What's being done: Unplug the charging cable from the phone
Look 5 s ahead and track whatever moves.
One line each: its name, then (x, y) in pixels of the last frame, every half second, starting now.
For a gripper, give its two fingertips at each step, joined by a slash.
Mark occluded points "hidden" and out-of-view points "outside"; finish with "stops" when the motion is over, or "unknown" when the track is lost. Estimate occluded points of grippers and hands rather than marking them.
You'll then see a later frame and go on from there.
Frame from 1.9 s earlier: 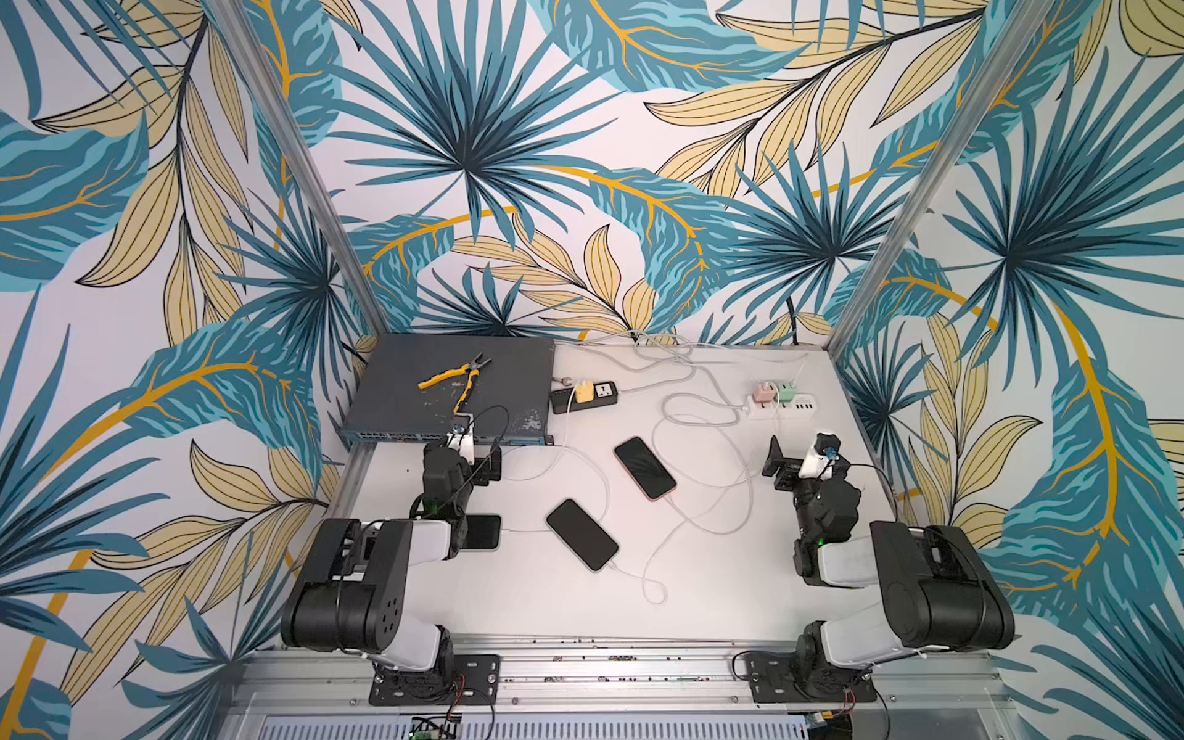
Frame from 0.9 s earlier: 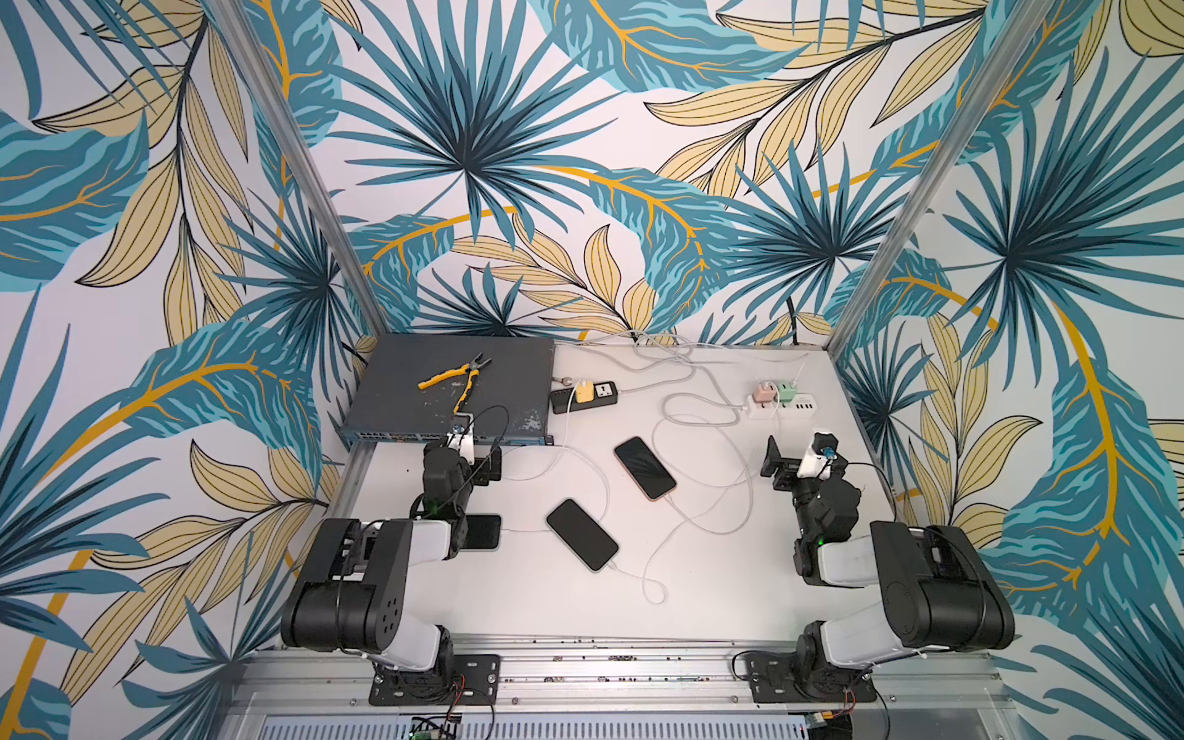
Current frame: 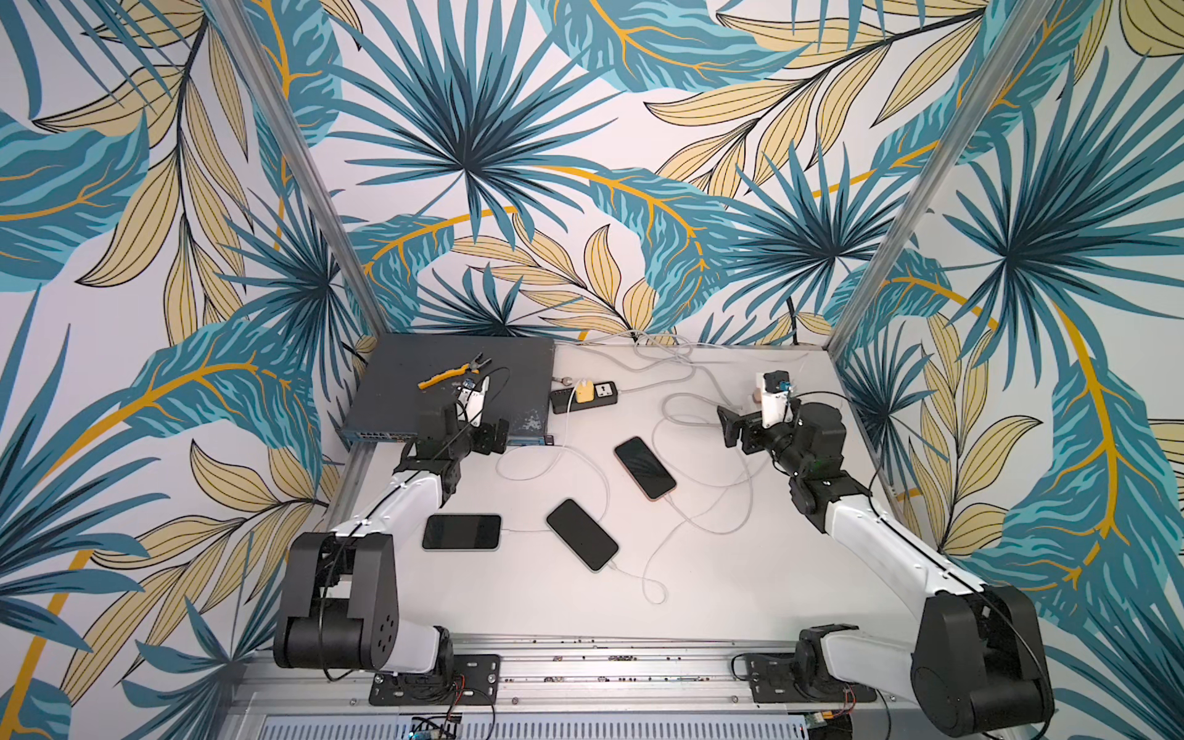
phone with pink case: (646, 468) (646, 468) (646, 468) (646, 468) (646, 468) (646, 468) (646, 468) (636, 446) (612, 420) (601, 427) (597, 427)
white charging cable: (714, 448) (714, 448) (714, 448) (714, 448) (714, 448) (714, 448) (714, 448) (709, 442) (694, 435) (684, 435) (681, 435)
robot's left gripper: (463, 406)/(508, 418) (483, 410)/(522, 427) (482, 416)/(521, 432) (479, 415)/(518, 433) (479, 417)/(518, 434) (478, 417)/(517, 434) (478, 416)/(517, 434) (488, 404)/(526, 421) (546, 392)/(571, 417) (573, 408)/(586, 435) (595, 412)/(601, 437)
robot's right gripper: (720, 409)/(764, 398) (654, 412)/(694, 401) (626, 427)/(664, 416) (614, 444)/(649, 429) (609, 455)/(644, 438) (614, 463)/(649, 446) (619, 461)/(646, 447) (610, 434)/(636, 421) (591, 406)/(610, 393) (590, 416)/(594, 397) (589, 416)/(589, 396)

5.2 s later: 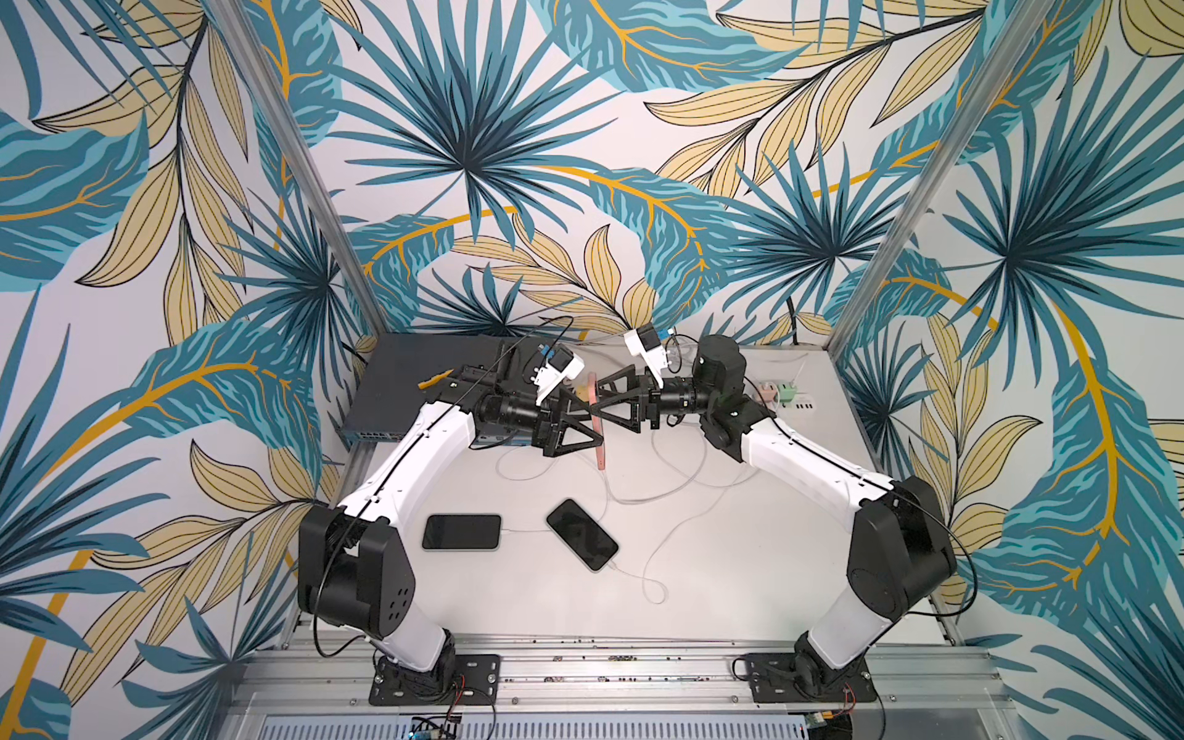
phone with pink case: (596, 427) (591, 428) (590, 429) (588, 429) (581, 420) (579, 418) (578, 417) (575, 415) (574, 419) (574, 426) (575, 437)
robot's right gripper: (591, 408)/(591, 388) (587, 408)/(587, 390) (588, 413)/(588, 391) (599, 440)/(607, 409) (592, 474)/(598, 447) (585, 479)/(589, 468) (586, 477)/(586, 475) (592, 474)/(594, 471) (625, 442)/(632, 440) (607, 436)/(629, 426) (593, 430)/(606, 399)

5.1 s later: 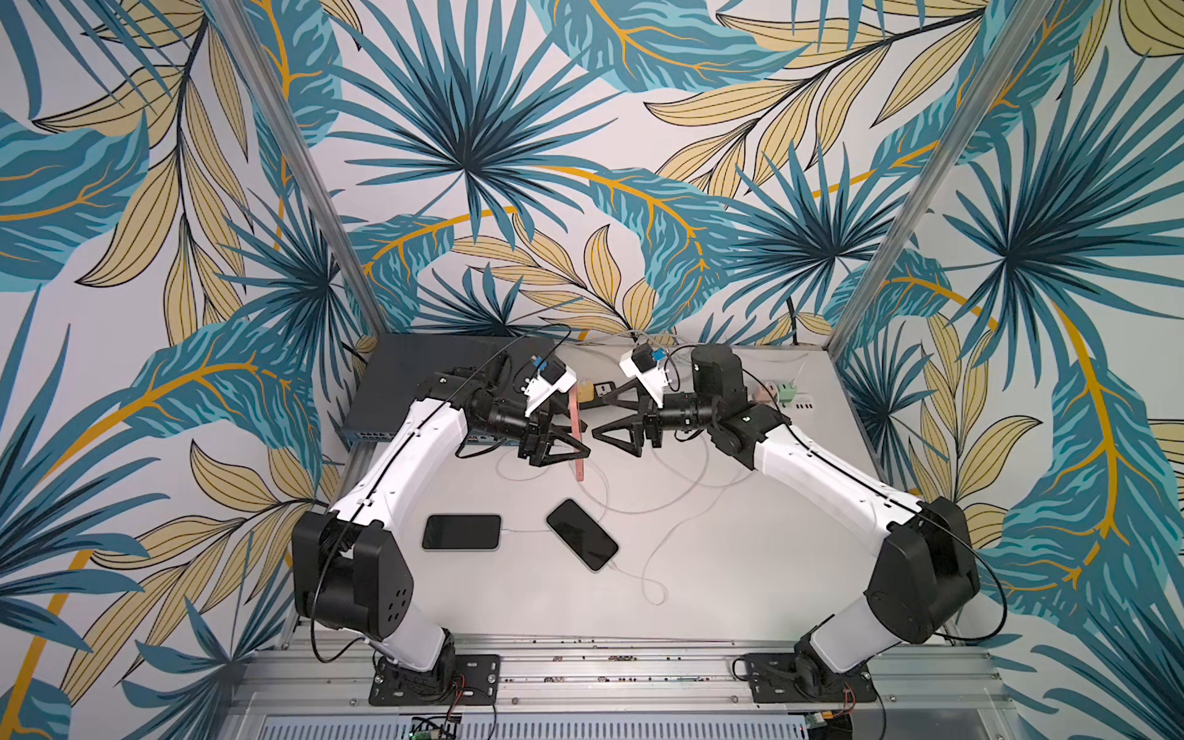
phone with pink case: (575, 438) (577, 440) (577, 441) (586, 443) (622, 455) (664, 481) (683, 499) stops
robot's left gripper: (587, 428)/(589, 452) (590, 432)/(591, 456) (589, 433)/(591, 458) (585, 433)/(590, 468) (558, 426)/(570, 458) (555, 425)/(568, 460) (546, 422)/(565, 457) (536, 414)/(561, 448) (526, 411)/(555, 443) (518, 409)/(548, 439) (511, 406)/(543, 435)
robot's right gripper: (593, 432)/(603, 400) (582, 433)/(581, 393) (570, 432)/(571, 398) (569, 435)/(570, 408) (602, 436)/(626, 425) (645, 468)/(676, 457) (661, 490)/(692, 479) (645, 487)/(686, 474) (594, 528)/(632, 506) (561, 535)/(598, 509) (553, 534)/(590, 508)

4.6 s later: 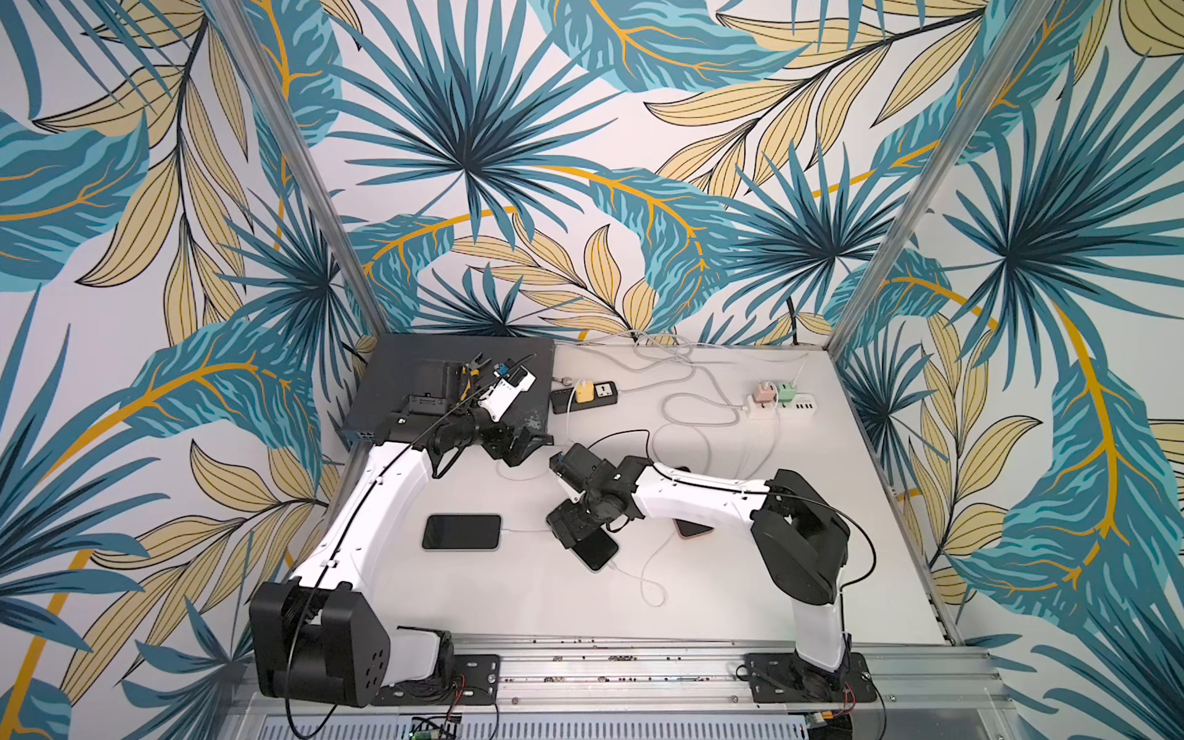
phone with pale blue case: (583, 535) (583, 535) (583, 536) (586, 532) (588, 502) (588, 461) (578, 446) (572, 442) (566, 444) stops
thin white charging cable: (688, 520) (688, 520) (688, 520) (688, 520) (686, 516) (684, 504) stops
robot's left gripper: (516, 407)/(547, 438) (511, 406)/(542, 435) (509, 405)/(541, 434) (509, 403)/(541, 432) (518, 406)/(547, 435) (536, 423)/(554, 456) (545, 430)/(557, 463) (560, 433)/(564, 470) (569, 443)/(569, 482) stops
robot's right gripper: (556, 533)/(593, 507) (555, 535)/(591, 509) (556, 537)/(590, 511) (559, 536)/(587, 513) (564, 495)/(593, 477) (569, 451)/(590, 434) (566, 440)/(573, 418) (567, 436)/(568, 412) (561, 441)/(561, 416) stops

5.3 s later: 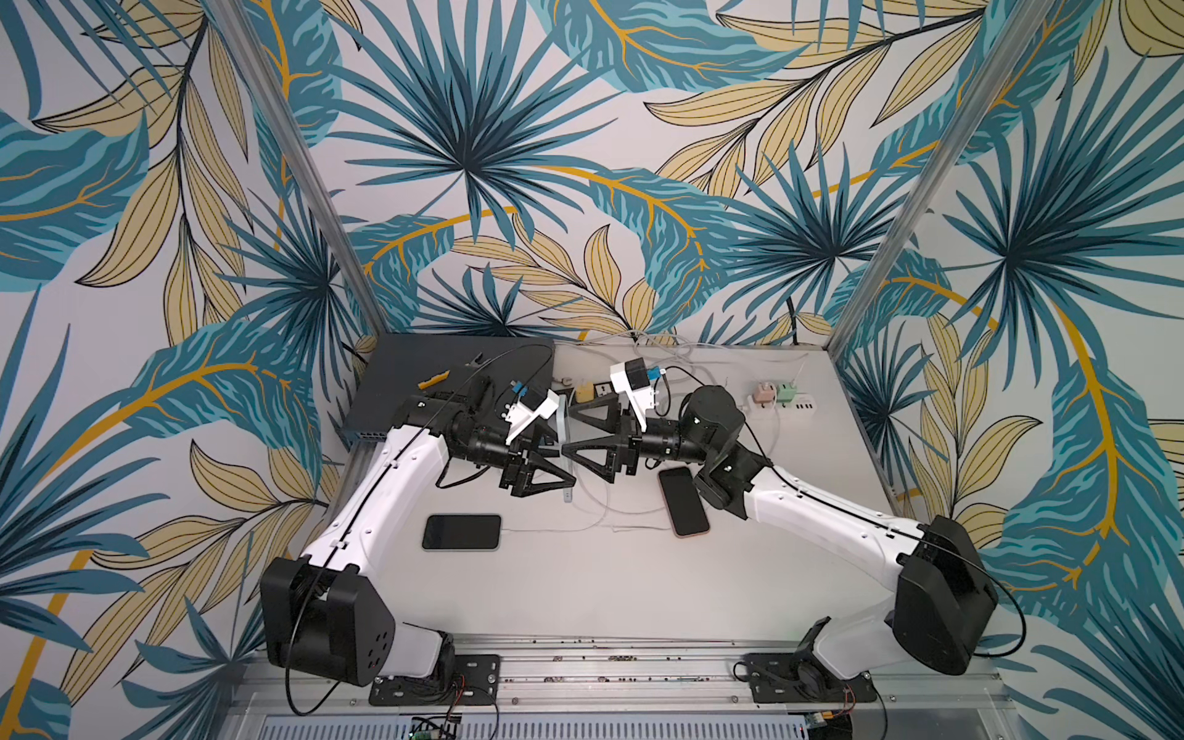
robot's right gripper: (563, 448)/(568, 412) (576, 485)/(583, 446) (575, 506)/(579, 482) (568, 514)/(570, 503) (567, 510)/(567, 509) (567, 512)/(567, 510) (567, 512)/(567, 510) (578, 508)/(579, 507) (587, 489)/(591, 488) (584, 470)/(605, 462) (575, 455)/(597, 430)

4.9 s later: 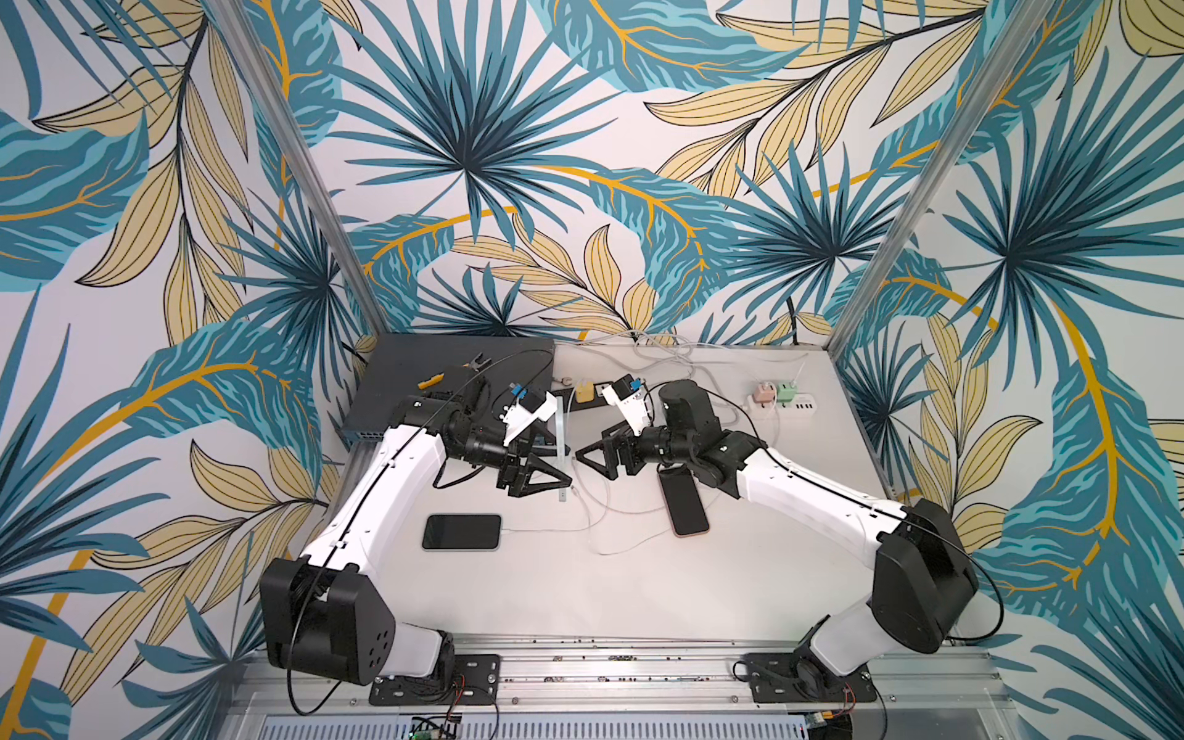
phone with pale blue case: (561, 448) (560, 450) (559, 450) (557, 451) (558, 452) (566, 455) (625, 459) (697, 472) (729, 494) (731, 507) (731, 507)
robot's left gripper: (568, 451)/(570, 480) (568, 453)/(569, 482) (568, 454)/(569, 483) (567, 454)/(568, 483) (567, 450)/(568, 486) (565, 446)/(570, 483) (563, 438)/(571, 474) (563, 438)/(571, 474) (563, 438)/(571, 475) (562, 438)/(570, 476) (541, 428)/(554, 466)
robot's right gripper: (577, 456)/(602, 436) (575, 465)/(580, 428) (560, 458)/(561, 419) (548, 463)/(547, 428) (548, 464)/(547, 434) (554, 464)/(560, 437) (604, 457)/(627, 448) (677, 466)/(709, 464) (708, 493)/(744, 490) (707, 503)/(748, 499) (668, 482)/(707, 467)

